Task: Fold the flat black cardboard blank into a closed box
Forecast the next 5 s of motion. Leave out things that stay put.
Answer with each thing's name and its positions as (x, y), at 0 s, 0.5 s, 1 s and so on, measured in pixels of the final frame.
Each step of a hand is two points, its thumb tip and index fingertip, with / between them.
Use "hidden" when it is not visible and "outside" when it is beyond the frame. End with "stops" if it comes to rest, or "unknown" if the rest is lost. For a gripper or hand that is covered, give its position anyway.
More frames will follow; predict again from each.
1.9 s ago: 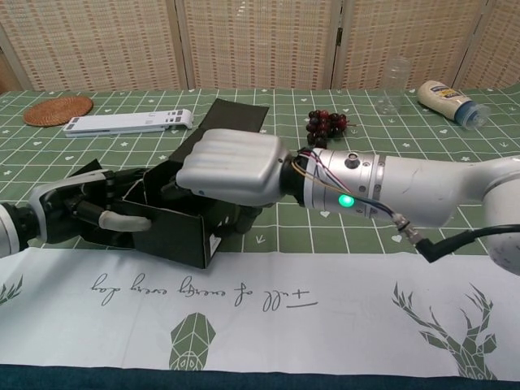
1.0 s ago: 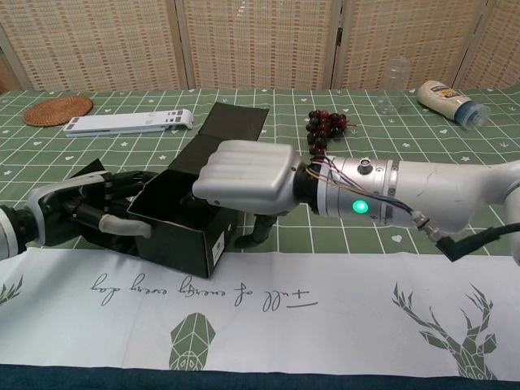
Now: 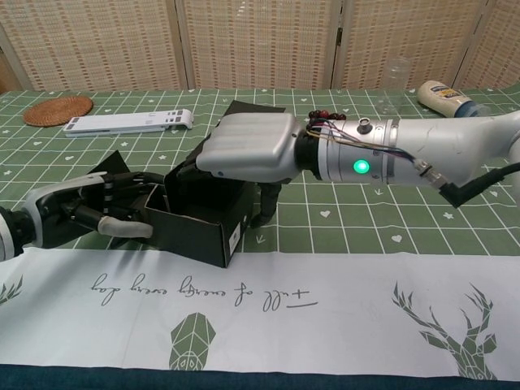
black cardboard box: (193, 193) (197, 192) (196, 191) (181, 190) (172, 189) (171, 190) (168, 185) (183, 147) (191, 93) (182, 119) (184, 144)
left robot hand: (151, 232)/(165, 179) (132, 210)/(155, 158) (113, 191)/(135, 138) (98, 184)/(121, 132) (93, 182)/(117, 131) (90, 181)/(115, 130) (70, 169)/(94, 118) (37, 144)/(49, 87) (47, 136)/(36, 64) (83, 124)/(80, 42) (101, 133)/(119, 55)
right robot hand: (250, 225)/(178, 176) (266, 211)/(199, 142) (288, 230)/(247, 151) (263, 221)/(238, 146) (242, 216)/(235, 148) (230, 225)/(241, 162) (208, 222)/(224, 155) (215, 188)/(240, 137) (230, 147)/(263, 108) (223, 175)/(255, 130) (217, 196)/(244, 142)

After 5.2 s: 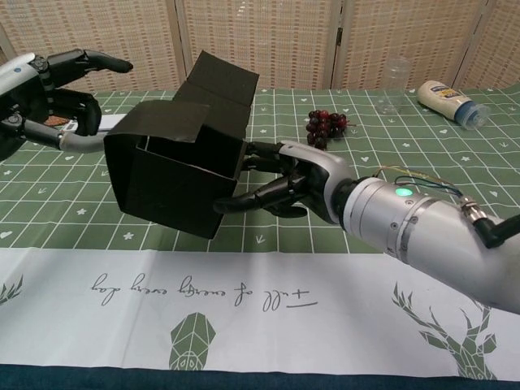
black cardboard box: (184, 158) (187, 185) (192, 195) (194, 195) (195, 194) (194, 196) (191, 198) (188, 201) (191, 194) (197, 183) (197, 186)
left robot hand: (110, 141)/(132, 67) (128, 190)/(153, 130) (137, 218)/(168, 170) (143, 218)/(174, 181) (147, 218)/(177, 195) (146, 210)/(174, 198) (141, 201)/(170, 199) (135, 198)/(166, 199) (136, 229)/(175, 179) (113, 221)/(147, 135) (97, 209)/(123, 119)
right robot hand: (214, 206)/(239, 148) (214, 232)/(234, 173) (215, 250)/(231, 188) (216, 253)/(232, 189) (217, 255)/(232, 189) (217, 258)/(231, 189) (216, 261)/(228, 190) (212, 263)/(225, 191) (217, 254)/(231, 185) (224, 242)/(236, 174) (232, 243)/(236, 171)

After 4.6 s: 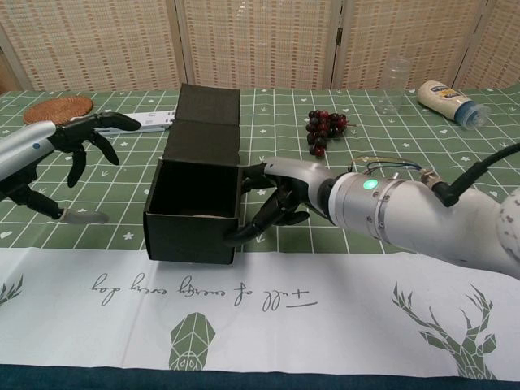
black cardboard box: (198, 181) (197, 188) (196, 191) (197, 190) (202, 187) (203, 182) (203, 182) (204, 182) (205, 178) (203, 154) (215, 153)
left robot hand: (107, 218)/(140, 126) (94, 207)/(119, 117) (92, 198)/(109, 105) (126, 220)/(144, 115) (171, 236)/(184, 132) (146, 234)/(154, 138) (151, 249)/(155, 174) (180, 238)/(171, 168) (187, 225)/(173, 161) (182, 203)/(166, 140) (180, 211)/(175, 126)
right robot hand: (225, 240)/(236, 171) (234, 244)/(235, 171) (276, 190)/(273, 117) (335, 101)/(339, 29) (352, 97)/(358, 27) (353, 99)/(358, 30) (352, 100)/(356, 31) (361, 100)/(365, 32) (362, 110)/(366, 45) (336, 145)/(344, 89) (265, 158)/(283, 109)

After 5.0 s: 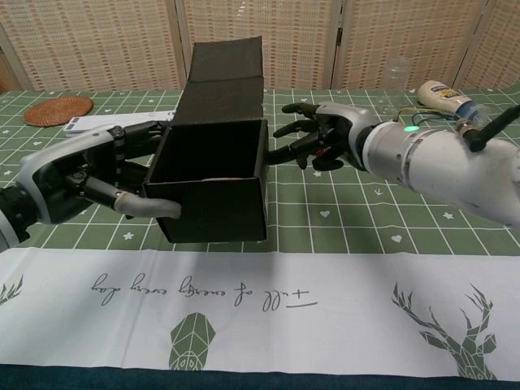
black cardboard box: (215, 153) (228, 143) (236, 150) (229, 167) (217, 178) (212, 182) (216, 187) (219, 189) (218, 190) stops
left robot hand: (180, 211)/(175, 126) (192, 231)/(191, 146) (206, 234)/(201, 156) (208, 222)/(195, 156) (201, 213)/(181, 153) (191, 208)/(172, 153) (189, 213)/(175, 154) (175, 211)/(162, 146) (141, 198)/(130, 131) (113, 184)/(100, 117) (101, 174)/(85, 109)
right robot hand: (265, 158)/(283, 109) (244, 116)/(255, 69) (203, 87)/(225, 52) (186, 94)/(205, 52) (197, 126)/(192, 64) (215, 154)/(185, 91) (223, 171)/(182, 112) (227, 182)/(182, 122) (234, 191)/(183, 133) (235, 198)/(184, 141) (238, 200)/(195, 156)

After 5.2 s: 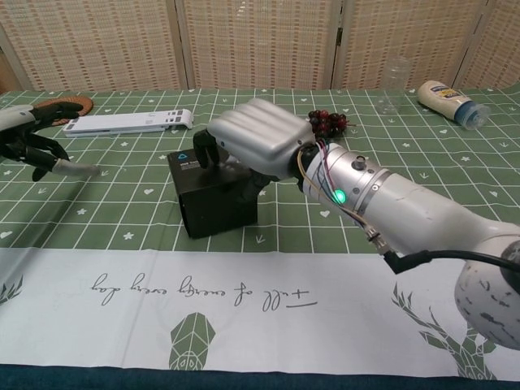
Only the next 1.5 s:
left robot hand: (99, 171)/(82, 107) (92, 165)/(78, 101) (57, 162)/(46, 84) (15, 161)/(5, 68)
right robot hand: (240, 199)/(203, 166) (245, 182)/(209, 147) (318, 144)/(286, 102) (422, 119)/(391, 76)

